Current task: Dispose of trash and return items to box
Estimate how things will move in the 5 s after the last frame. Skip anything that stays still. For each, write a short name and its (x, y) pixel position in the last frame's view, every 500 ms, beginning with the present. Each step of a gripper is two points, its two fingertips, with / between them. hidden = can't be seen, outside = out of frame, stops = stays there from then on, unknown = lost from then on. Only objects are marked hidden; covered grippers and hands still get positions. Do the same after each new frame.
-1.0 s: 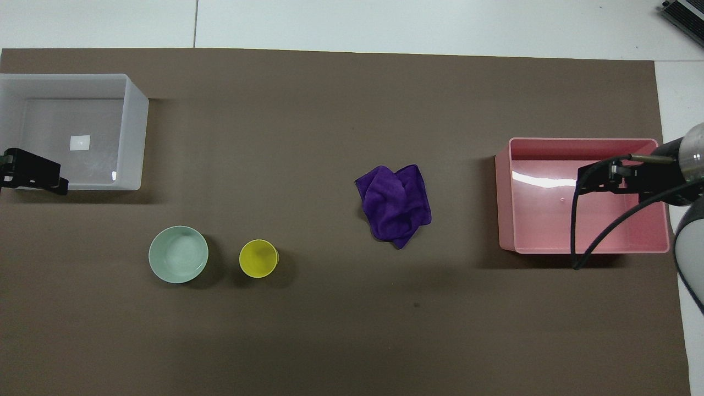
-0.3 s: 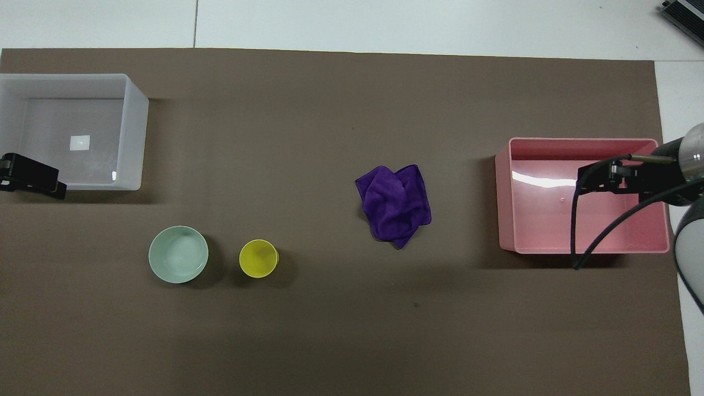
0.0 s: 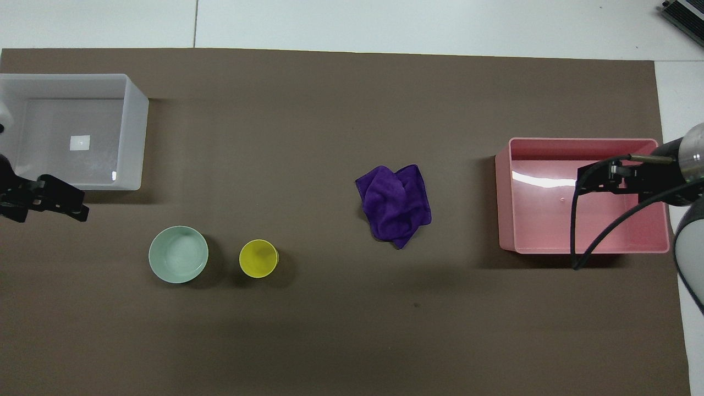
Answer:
pale green bowl: (178, 254) (178, 254) (178, 254) (176, 252) (136, 233) (42, 176) (12, 130) (38, 117) (81, 133) stops
purple cloth: (394, 204) (394, 204) (394, 204) (394, 204) (394, 204) (394, 204) (402, 201) (441, 190) (506, 184) (563, 189) (581, 206)
robot's left gripper: (82, 215)/(24, 216) (152, 238)/(108, 238) (173, 259)/(135, 259) (163, 258)/(160, 258) (118, 241)/(116, 241) (2, 188)/outside outside (15, 127)/(13, 127) (57, 142)/(56, 142) (56, 125)/(28, 133) (94, 153)/(44, 156)
robot's right gripper: (639, 196)/(580, 188) (616, 190)/(558, 185) (541, 183)/(490, 185) (478, 187)/(433, 192) (430, 185)/(391, 191) (413, 195)/(385, 199) (410, 196)/(408, 197) (447, 187)/(445, 187) (520, 183)/(517, 183) (601, 185)/(598, 185) (604, 211)/(602, 210)

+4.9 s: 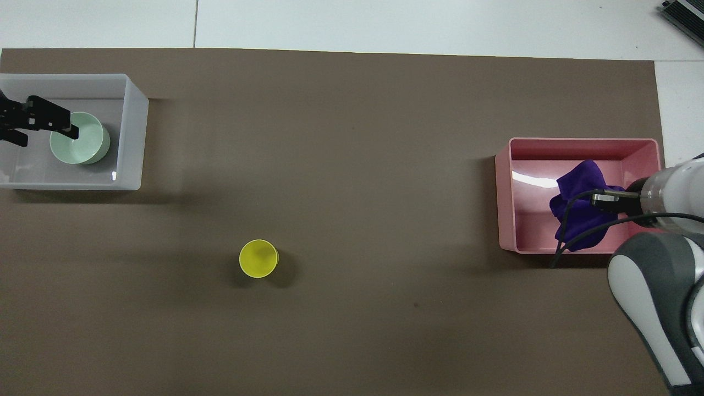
yellow cup: (259, 259) (259, 259) (259, 259) (259, 259) (230, 226) (81, 156) (66, 128) (71, 133) (70, 140) stops
purple cloth: (584, 205) (573, 209) (565, 212) stops
robot's left gripper: (72, 133)/(24, 139) (193, 215)/(145, 211) (257, 254)/(217, 246) (252, 258)/(237, 255) (220, 229)/(218, 229) (64, 160)/(63, 160) (46, 129)/(44, 130) (51, 139)/(50, 140) (48, 118)/(16, 128) (24, 121)/outside (66, 161)/(1, 163)
robot's right gripper: (606, 206)/(603, 205) (614, 215)/(593, 210) (631, 200)/(581, 188) (624, 180)/(567, 172) (633, 179)/(573, 171) stops

